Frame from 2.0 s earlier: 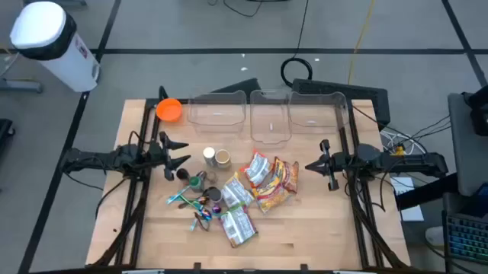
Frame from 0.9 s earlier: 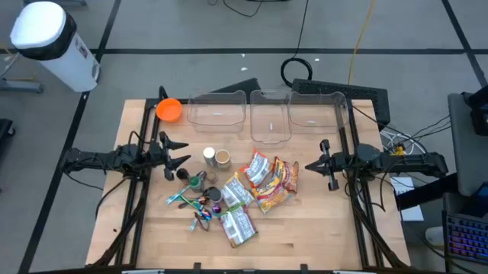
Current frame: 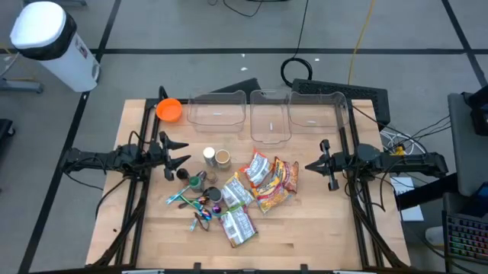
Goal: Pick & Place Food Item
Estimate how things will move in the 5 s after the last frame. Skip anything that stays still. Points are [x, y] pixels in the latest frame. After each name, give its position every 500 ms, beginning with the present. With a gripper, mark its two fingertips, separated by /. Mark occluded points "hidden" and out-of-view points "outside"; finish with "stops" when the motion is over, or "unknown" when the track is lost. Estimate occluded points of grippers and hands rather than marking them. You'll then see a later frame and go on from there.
robot's right gripper: [307, 166]/[307, 166] [307, 166]/[307, 166] [307, 166]/[307, 166] [307, 166]/[307, 166] [307, 166]/[307, 166] [307, 166]/[307, 166] [307, 166]/[307, 166] [307, 166]/[307, 166] [307, 166]/[307, 166] [313, 160]/[313, 160] [313, 157]/[313, 157]

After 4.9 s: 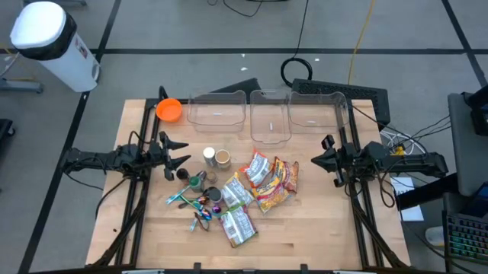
dark red and orange snack bag: [285, 175] [285, 175] [285, 175] [286, 174] [286, 173] [286, 172] [284, 169] [288, 170] [291, 165] stops
robot's right gripper: [314, 158]/[314, 158] [308, 166]/[304, 153] [294, 171]/[295, 160] [294, 170]/[296, 161] [294, 168]/[295, 163] [294, 165]/[294, 165] [288, 161]/[288, 161] [296, 145]/[296, 145] [290, 148]/[292, 143] [289, 168]/[290, 156] [289, 165]/[290, 159]

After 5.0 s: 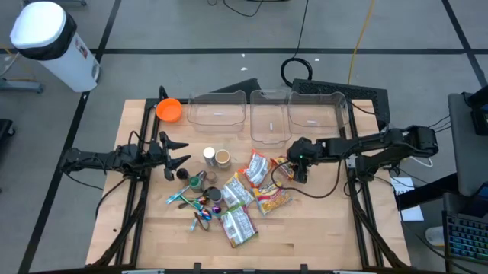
dark red and orange snack bag: [290, 165] [290, 165] [293, 151] [297, 133] [302, 107] [300, 105] [299, 110] [298, 108] [296, 110] [300, 116] [300, 116]
robot's right gripper: [289, 165]/[290, 159] [290, 162]/[290, 161] [296, 157]/[296, 157] [303, 128]/[303, 127] [308, 105]/[308, 105] [304, 106]/[304, 106] [301, 107]/[301, 107] [300, 104]/[301, 104] [296, 108]/[298, 106] [294, 110]/[300, 107] [285, 126]/[287, 117]

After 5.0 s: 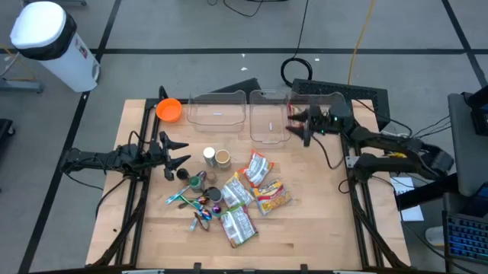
yellow snack bag: [271, 196] [271, 196] [271, 196] [271, 196] [270, 196] [272, 185] [278, 160] [284, 134] [300, 110] [321, 103] [330, 108]
robot's right gripper: [285, 126]/[287, 117] [279, 181]/[276, 168] [275, 195]/[271, 184] [273, 195]/[271, 187] [273, 193]/[271, 189] [272, 191]/[272, 191] [277, 180]/[277, 180] [289, 135]/[289, 135] [307, 109]/[307, 109] [330, 104]/[330, 104] [333, 108]/[334, 108]

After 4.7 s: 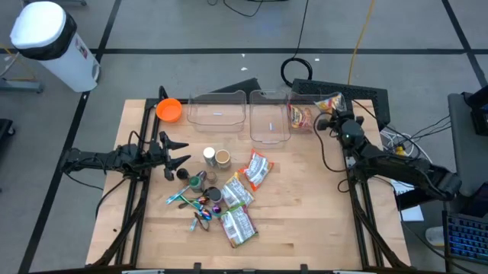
yellow snack bag: [330, 105] [329, 111] [328, 116] stops
orange and white snack bag: [256, 169] [256, 169] [256, 169] [256, 169] [256, 169] [256, 169] [256, 169] [256, 169] [259, 172] [266, 180] [266, 180]
robot's right gripper: [333, 107]/[333, 107] [332, 108]/[334, 108] [323, 108]/[330, 107] [306, 117]/[308, 113] [295, 145]/[295, 138] [286, 163]/[286, 155] [267, 171]/[267, 160] [251, 176]/[251, 162] [257, 182]/[256, 169] [267, 192]/[263, 179] [256, 187]/[255, 175]

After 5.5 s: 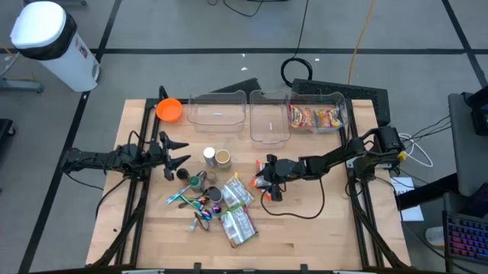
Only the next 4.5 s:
orange and white snack bag: [265, 180] [265, 180] [269, 176] [275, 171] [280, 166] [288, 144] [296, 122] [304, 100] [300, 106] [299, 108]
robot's right gripper: [256, 187]/[255, 176] [256, 185]/[255, 178] [256, 182]/[256, 180] [266, 175]/[266, 175] [281, 162]/[281, 162] [292, 137]/[292, 137] [301, 107]/[301, 107] [302, 99]/[302, 99] [291, 116]/[291, 116] [289, 117]/[290, 113]

